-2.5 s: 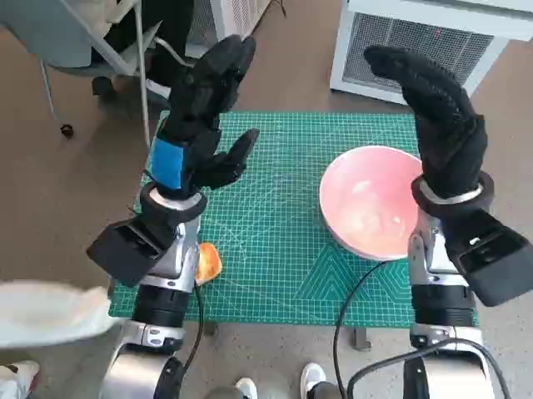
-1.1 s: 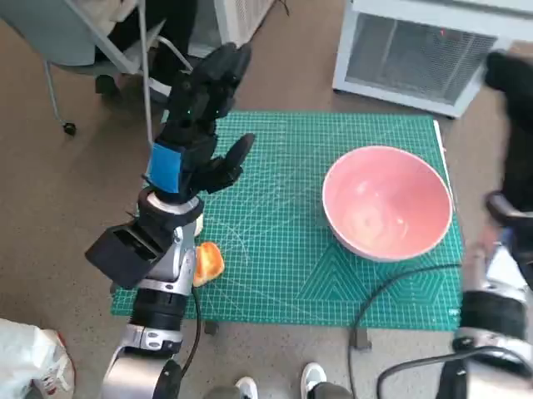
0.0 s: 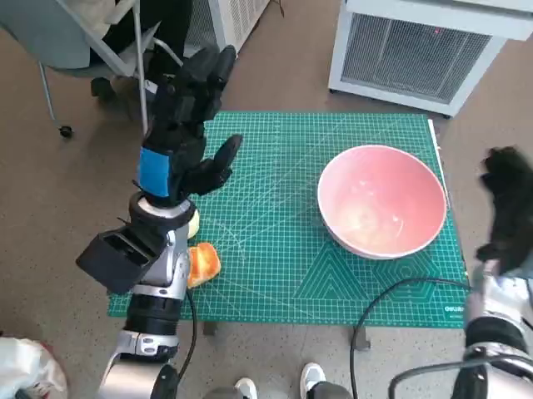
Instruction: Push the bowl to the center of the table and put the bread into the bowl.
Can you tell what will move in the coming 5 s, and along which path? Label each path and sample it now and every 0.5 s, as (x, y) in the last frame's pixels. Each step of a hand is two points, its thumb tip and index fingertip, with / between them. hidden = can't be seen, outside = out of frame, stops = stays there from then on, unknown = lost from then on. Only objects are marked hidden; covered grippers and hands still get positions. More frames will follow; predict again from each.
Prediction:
pink bowl: (384, 203) (367, 195) (348, 189) (318, 188) (303, 188) (298, 189) stops
left robot hand: (239, 137)/(232, 48) (226, 141)/(214, 53) (213, 146)/(196, 60) (197, 155)/(177, 72) (187, 172)/(166, 93) (181, 195)/(162, 121) (182, 227)/(174, 157) (183, 258)/(187, 193) (184, 284)/(198, 223) (189, 288)/(201, 231) (194, 289)/(203, 236)
right robot hand: (513, 162)/(488, 160) (479, 155)/(448, 153) (446, 145)/(410, 144) (416, 128)/(381, 130) (412, 108)/(375, 109) (425, 85)/(385, 85) (423, 95)/(372, 75) (422, 104)/(359, 66) (420, 113)/(348, 59) (417, 115)/(345, 62) (417, 117)/(346, 63)

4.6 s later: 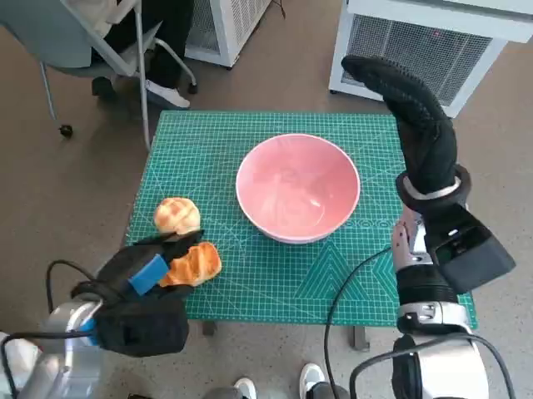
oblong golden bread: (186, 270) (186, 270) (188, 267) (210, 226) (242, 166) (276, 128) (303, 158) (292, 199) (295, 208) (301, 202) (301, 202)
round bread bun: (177, 219) (180, 211) (181, 208) (181, 208) (181, 208) (181, 208) hidden hidden (181, 208) stops
left robot hand: (191, 289)/(202, 233) (195, 289)/(203, 238) (194, 287)/(206, 244) (214, 250)/(229, 204) (244, 196)/(259, 142) (276, 159)/(294, 104) (298, 176)/(325, 136) (282, 189)/(316, 154) (260, 173)/(294, 114) (195, 159)/(220, 89) (161, 176)/(180, 112)
right robot hand: (416, 116)/(345, 62) (417, 117)/(346, 64) (418, 120)/(348, 67) (420, 122)/(352, 70) (423, 125)/(356, 73) (426, 127)/(359, 76) (429, 129)/(359, 76) (432, 131)/(364, 78) (434, 131)/(366, 77) (436, 130)/(369, 77) (437, 130)/(370, 76)

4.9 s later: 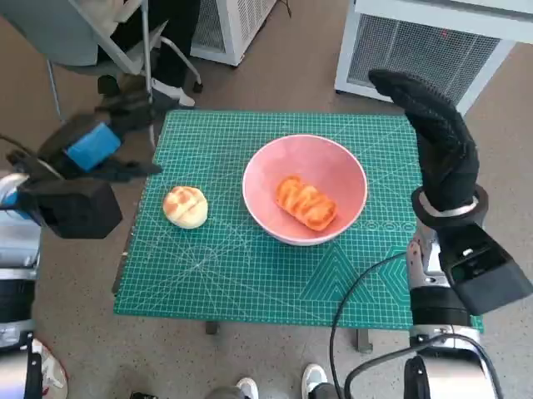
round bread bun: (181, 208) (181, 208) (181, 208) (181, 208) (182, 209) (217, 192) (252, 175) (287, 157) (286, 198) (286, 214) (286, 214)
left robot hand: (160, 170)/(178, 102) (165, 195)/(186, 138) (170, 221)/(194, 174) (185, 226)/(208, 185) (188, 228)/(208, 200) (222, 212)/(245, 182) (255, 196)/(283, 164) (288, 180)/(320, 146) (295, 169)/(328, 109) (294, 153)/(304, 69) (281, 138)/(274, 43)
right robot hand: (438, 130)/(371, 76) (435, 130)/(366, 77) (431, 131)/(361, 79) (432, 131)/(361, 80) (436, 131)/(366, 81) (438, 129)/(368, 79) (441, 128)/(371, 77) (443, 127)/(373, 75) (451, 128)/(379, 74) (464, 121)/(391, 63) (473, 109)/(396, 45)

